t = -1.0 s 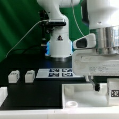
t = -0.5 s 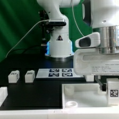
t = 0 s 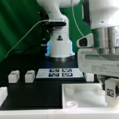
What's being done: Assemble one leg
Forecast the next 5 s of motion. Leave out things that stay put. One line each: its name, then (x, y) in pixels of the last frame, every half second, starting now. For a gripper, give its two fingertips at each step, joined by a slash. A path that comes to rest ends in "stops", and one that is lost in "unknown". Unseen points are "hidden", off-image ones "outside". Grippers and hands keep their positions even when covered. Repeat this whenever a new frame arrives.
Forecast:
gripper: (108, 90)/(118, 92) (113, 90)/(115, 93) (114, 89)/(116, 94) (110, 87)/outside (107, 88)/outside (110, 88)/outside (114, 88)/outside outside (111, 88)/outside (104, 89)/outside (103, 88)/outside

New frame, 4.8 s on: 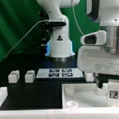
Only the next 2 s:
white square table leg with tags: (114, 93) (114, 93) (114, 93) (112, 93) (111, 93)
gripper: (103, 88)/outside (110, 88)/outside (113, 88)/outside (116, 89)/(116, 93) (116, 87)/(115, 96)

